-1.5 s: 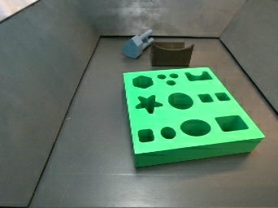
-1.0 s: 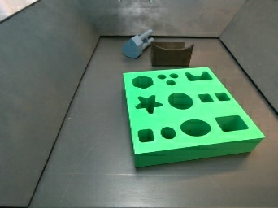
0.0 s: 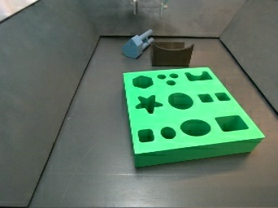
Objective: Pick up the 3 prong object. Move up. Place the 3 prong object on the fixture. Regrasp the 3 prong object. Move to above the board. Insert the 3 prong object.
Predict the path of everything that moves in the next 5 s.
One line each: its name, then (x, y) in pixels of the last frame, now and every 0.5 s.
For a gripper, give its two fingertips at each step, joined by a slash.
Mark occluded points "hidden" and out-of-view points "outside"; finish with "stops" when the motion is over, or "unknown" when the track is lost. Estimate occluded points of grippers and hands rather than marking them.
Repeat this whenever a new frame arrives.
blue three-prong object: (137, 45) (137, 45) (137, 45) (137, 45) (140, 46) (141, 46) (142, 43) (143, 38) (144, 22) (143, 6) (154, 18)
gripper: (161, 17)/(138, 15) (164, 28)/(142, 26) (161, 37)/(141, 34) (158, 45)/(139, 41) (153, 45)/(144, 43) (154, 46)/(145, 44) (156, 42)/(147, 40) (156, 31)/(147, 29) (158, 15)/(148, 13) outside (161, 7)/(149, 7)

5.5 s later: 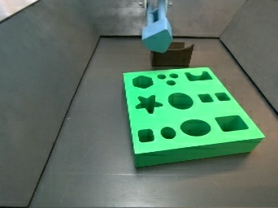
blue three-prong object: (157, 30) (169, 13) (174, 13) (179, 14) (178, 23) (177, 33) (175, 39) stops
gripper: (163, 17)/(150, 17) (171, 4)/(159, 5) (180, 3)/(167, 3) (178, 17)/(166, 17) (176, 40)/(165, 39) (176, 53)/(165, 53) (184, 51)/(160, 51) (187, 34)/(162, 34) (194, 18)/(166, 17) outside outside

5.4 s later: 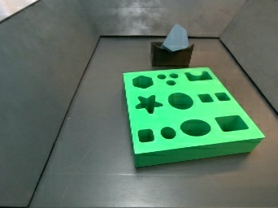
blue three-prong object: (175, 39) (175, 39) (175, 39) (175, 39) (175, 39) (175, 39) (175, 39) (176, 33) (177, 18) (179, 3) hidden
gripper: outside outside outside outside outside (194, 14)/(164, 13) (190, 35)/(162, 35) (181, 45)/(169, 46) (189, 22)/(176, 22) outside outside

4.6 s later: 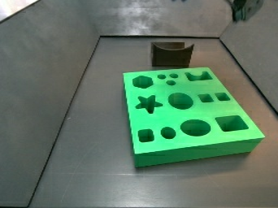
blue three-prong object: (179, 0) hidden hidden (143, 0) (139, 2) (142, 4) (158, 5) (174, 6) (181, 12) (178, 20) (175, 27)
gripper: outside outside outside outside outside outside outside outside outside (185, 8)/(171, 4) (182, 19)/(169, 14)

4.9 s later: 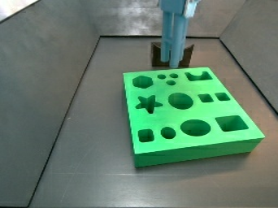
blue three-prong object: (175, 26) (176, 32) (177, 39) (175, 41) (173, 42) (172, 42) (175, 41) (176, 40) (176, 39) (174, 38) (173, 41)
gripper: (182, 16)/(169, 11) (185, 27)/(172, 22) (184, 36)/(171, 31) (182, 39)/(169, 33) (178, 40)/(166, 34) (179, 41)/(166, 36) (181, 40)/(168, 35) (188, 38)/(174, 33) (188, 38)/(174, 33) (184, 37)/(171, 32) (183, 38)/(171, 33)

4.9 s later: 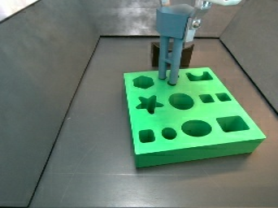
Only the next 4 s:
blue three-prong object: (173, 40) (172, 42) (171, 42) (171, 43) (172, 43) (177, 43) (175, 51) (174, 58) (173, 63)
gripper: (183, 38)/(171, 33) (182, 40)/(171, 34) (181, 40)/(171, 34) (181, 40)/(171, 34) (182, 40)/(173, 34) (188, 40)/(177, 35) (184, 40)/(174, 34) (183, 52)/(174, 46) (183, 65)/(175, 57)

